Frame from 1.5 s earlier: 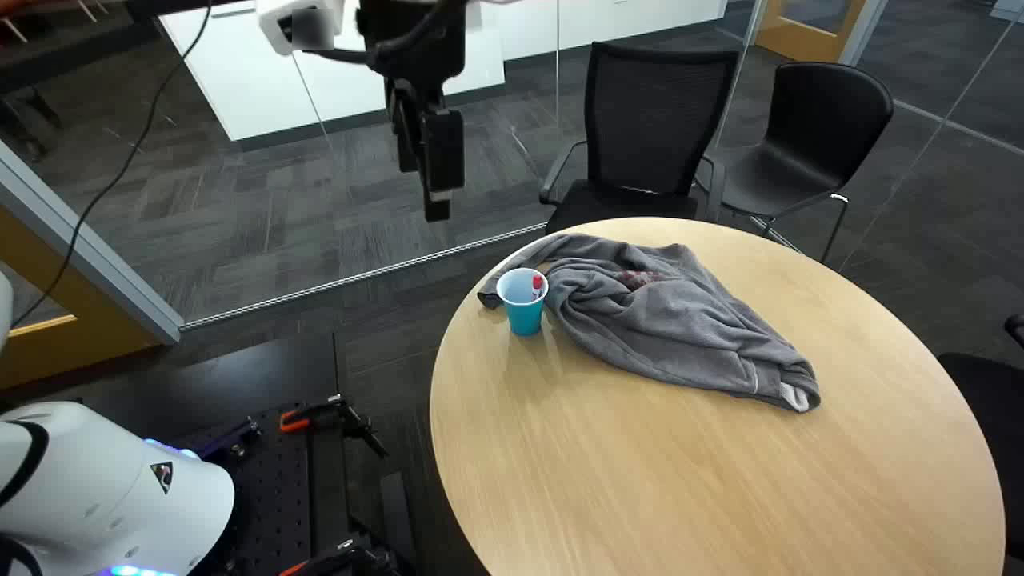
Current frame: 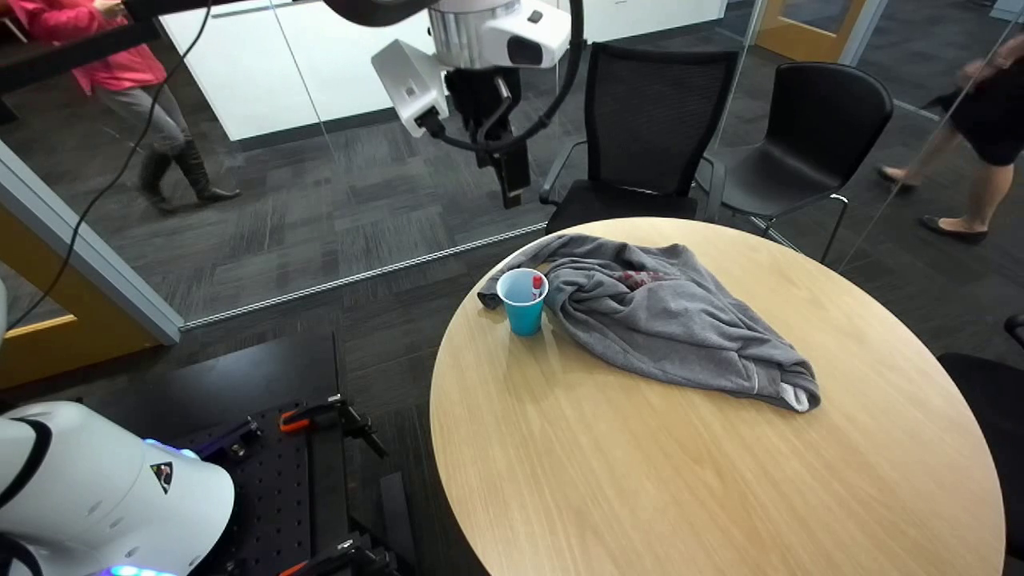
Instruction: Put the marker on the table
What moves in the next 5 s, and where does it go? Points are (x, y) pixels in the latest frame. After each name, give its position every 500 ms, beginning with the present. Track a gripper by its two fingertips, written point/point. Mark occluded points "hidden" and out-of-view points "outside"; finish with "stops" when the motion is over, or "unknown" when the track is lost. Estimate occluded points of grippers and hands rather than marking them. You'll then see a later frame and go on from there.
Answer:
gripper: (514, 202)/(488, 165) (527, 209)/(501, 174) (542, 234)/(517, 202) (542, 241)/(517, 210) (539, 249)/(515, 219) (538, 271)/(517, 239) (532, 284)/(516, 258) (524, 284)/(514, 269) (527, 288)/(517, 272) (536, 291)/(527, 276) (543, 291)/(536, 279)

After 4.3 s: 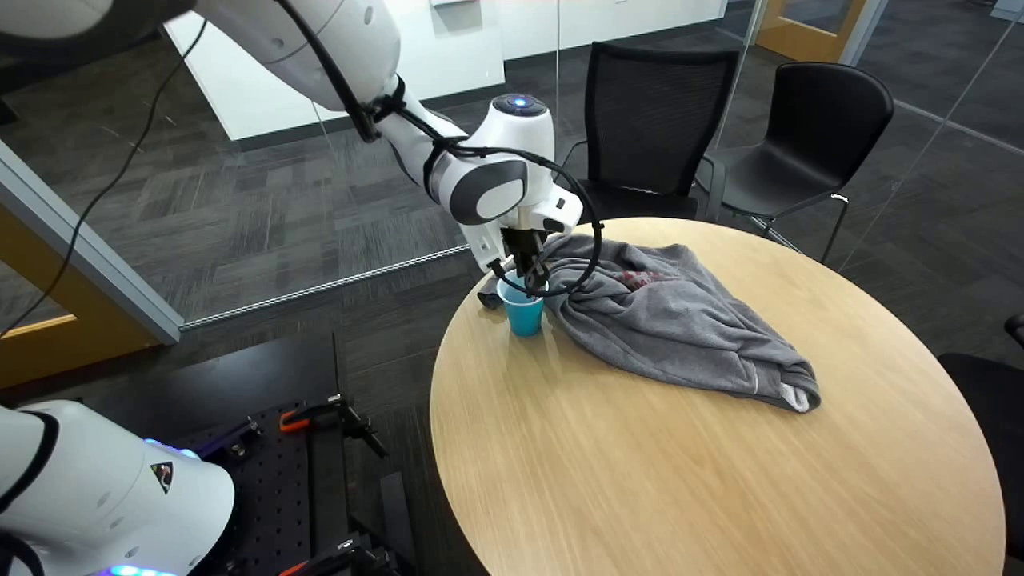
red and white marker: (531, 298) (531, 297) (530, 296) (529, 294) (525, 286) (521, 278) (524, 283) (539, 307) (552, 335) (560, 354) (564, 362)
gripper: (533, 290)/(524, 275) (542, 292)/(533, 277) (543, 287)/(539, 280) (534, 284)/(531, 278) (525, 278)/(522, 272) (518, 258)/(515, 251) (531, 276)/(530, 267) (542, 303)/(542, 292) (560, 334)/(561, 323) (565, 354)/(565, 344) (573, 365)/(575, 356)

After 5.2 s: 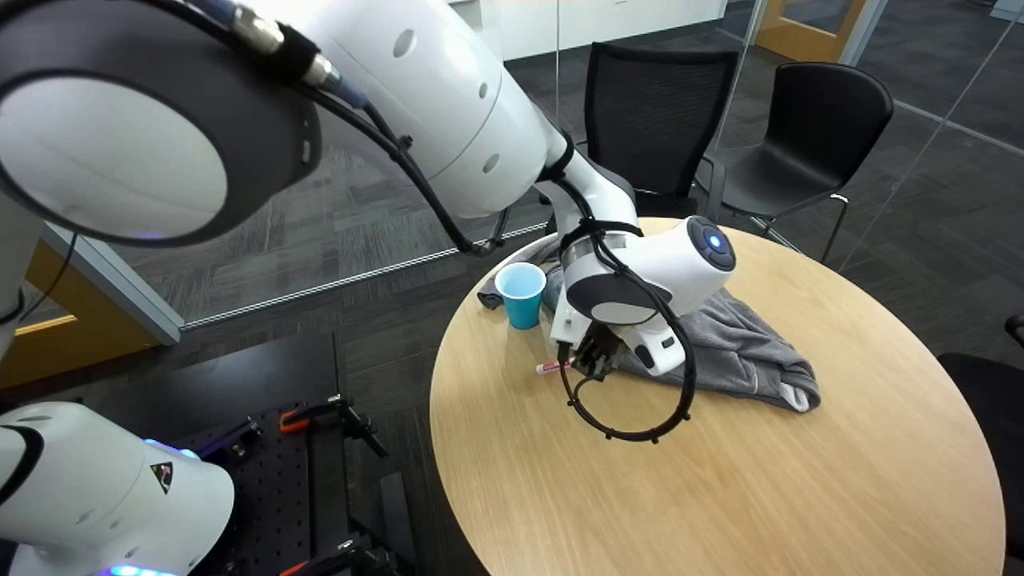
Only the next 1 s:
gripper: (577, 367)/(579, 357) (586, 380)/(593, 347) (584, 366)/(593, 325)

